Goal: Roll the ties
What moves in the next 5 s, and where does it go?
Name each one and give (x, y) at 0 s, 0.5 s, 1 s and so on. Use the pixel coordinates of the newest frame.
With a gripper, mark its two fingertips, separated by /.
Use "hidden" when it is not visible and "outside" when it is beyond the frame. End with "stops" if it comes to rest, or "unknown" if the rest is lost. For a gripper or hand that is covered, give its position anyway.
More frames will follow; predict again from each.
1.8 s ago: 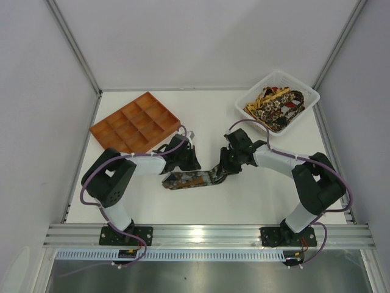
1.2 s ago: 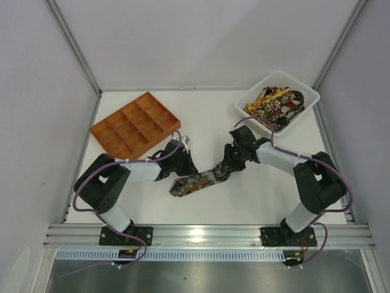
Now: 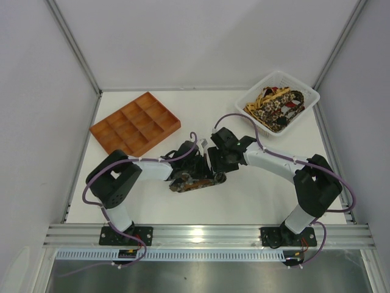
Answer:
grey and orange patterned tie: (197, 181) (194, 183) (192, 185) (190, 186) (190, 186) (189, 186) (186, 186) (185, 185) (185, 185) (185, 187) (186, 189)
robot's left gripper: (213, 177)/(213, 177) (212, 177)/(212, 177) (206, 175)/(206, 175) (204, 177)/(204, 177) (204, 180)/(204, 180) (203, 181)/(203, 181) (193, 182)/(198, 182) (182, 172)/(184, 172) (194, 157)/(195, 157) (205, 167)/(205, 167) (202, 176)/(202, 176)
robot's right gripper: (213, 173)/(225, 171) (212, 172)/(224, 169) (211, 173)/(221, 168) (205, 178)/(216, 172) (201, 176)/(213, 170) (200, 180)/(210, 177) (198, 179)/(207, 176) (196, 180)/(204, 178) (196, 182)/(202, 181) (194, 182)/(200, 182) (196, 178)/(202, 179)

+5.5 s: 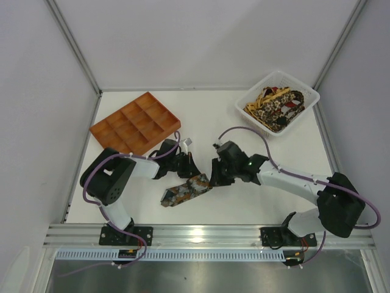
robot's left gripper: (202, 176)/(202, 176) (202, 176)/(202, 176) (203, 177)/(203, 177) (204, 177)/(204, 177) (203, 178)/(203, 178) (203, 178)/(203, 178) (203, 178)/(203, 178) (203, 178)/(203, 178) (197, 171)/(201, 171) (198, 171)/(200, 171) (193, 169)/(199, 169)
robot's right gripper: (210, 185)/(212, 185) (210, 199)/(210, 199) (202, 195)/(202, 195) (200, 190)/(200, 190) (209, 193)/(209, 193) (202, 179)/(202, 179) (194, 185)/(194, 185) (194, 188)/(194, 188) (193, 188)/(193, 188) (192, 181)/(192, 181) (193, 177)/(193, 177)

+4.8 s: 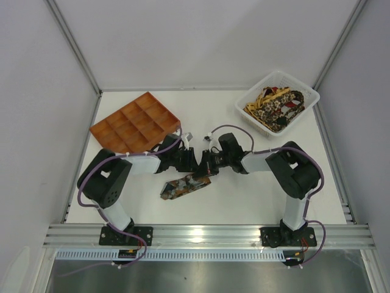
robot's left gripper: (196, 170)/(200, 170) (185, 161)/(188, 160) (189, 173)/(189, 173) (193, 174)/(193, 174) (193, 175)/(193, 175) (193, 174)/(193, 174) (196, 181)/(196, 181) (197, 183)/(197, 183) (196, 186)/(196, 186) (196, 188)/(196, 188) (196, 190)/(196, 190)
robot's right gripper: (193, 177)/(193, 177) (193, 177)/(193, 177) (193, 178)/(193, 178) (194, 176)/(198, 177) (201, 174)/(204, 175) (200, 178)/(200, 178) (199, 177)/(200, 177) (207, 167)/(217, 170) (206, 176)/(215, 178) (198, 183)/(205, 183) (197, 183)/(201, 182)

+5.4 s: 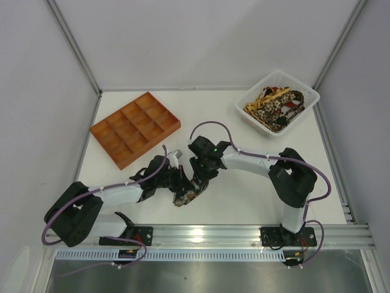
robot's left gripper: (194, 187)/(194, 187) (194, 189)/(194, 189) (198, 187)/(198, 187) (199, 186)/(199, 186) (198, 186)/(198, 186) (196, 186)/(196, 186) (195, 184)/(195, 184) (196, 186)/(196, 186) (193, 185)/(193, 185) (191, 184)/(191, 184) (183, 179)/(184, 178)
robot's right gripper: (200, 182)/(205, 180) (203, 183)/(209, 181) (202, 185)/(209, 181) (199, 189)/(212, 181) (200, 187)/(211, 181) (203, 188)/(210, 182) (202, 189)/(212, 181) (201, 190)/(213, 180) (194, 193)/(207, 183) (189, 194)/(202, 185) (185, 192)/(197, 186)

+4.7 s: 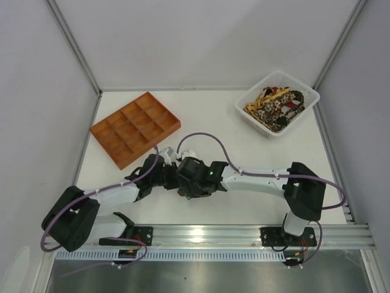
robot's left gripper: (187, 183)/(188, 182) (183, 174)/(185, 174) (191, 174)/(192, 174) (194, 178)/(194, 178) (193, 180)/(193, 180) (193, 180)/(193, 180) (193, 180)/(193, 180) (193, 179)/(193, 179) (192, 180)/(193, 180) (191, 180)/(193, 180) (190, 175)/(194, 174)
robot's right gripper: (188, 192)/(202, 184) (185, 191)/(197, 185) (185, 189)/(196, 185) (187, 185)/(198, 182) (198, 165)/(209, 164) (207, 185)/(222, 191) (204, 185)/(217, 191) (198, 187)/(212, 192) (195, 185)/(207, 189) stops

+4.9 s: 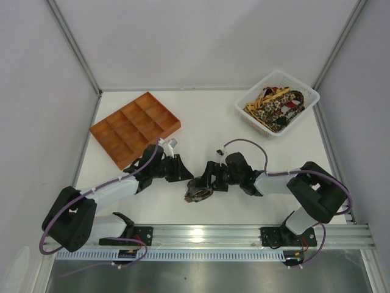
robot's left gripper: (190, 177)/(193, 176) (193, 168)/(196, 168) (193, 172)/(194, 172) (194, 177)/(194, 177) (193, 182)/(193, 182) (193, 190)/(194, 190) (195, 195)/(197, 195) (186, 193)/(189, 193) (183, 159)/(187, 159) (191, 168)/(194, 168) (192, 172)/(197, 172)
robot's right gripper: (196, 185)/(208, 187) (206, 183)/(220, 186) (219, 200)/(222, 200) (215, 204)/(215, 204) (209, 199)/(209, 199) (212, 193)/(212, 193) (213, 185)/(213, 185) (225, 184)/(225, 184) (220, 208)/(220, 208) (212, 199)/(212, 199) (211, 200)/(211, 200)

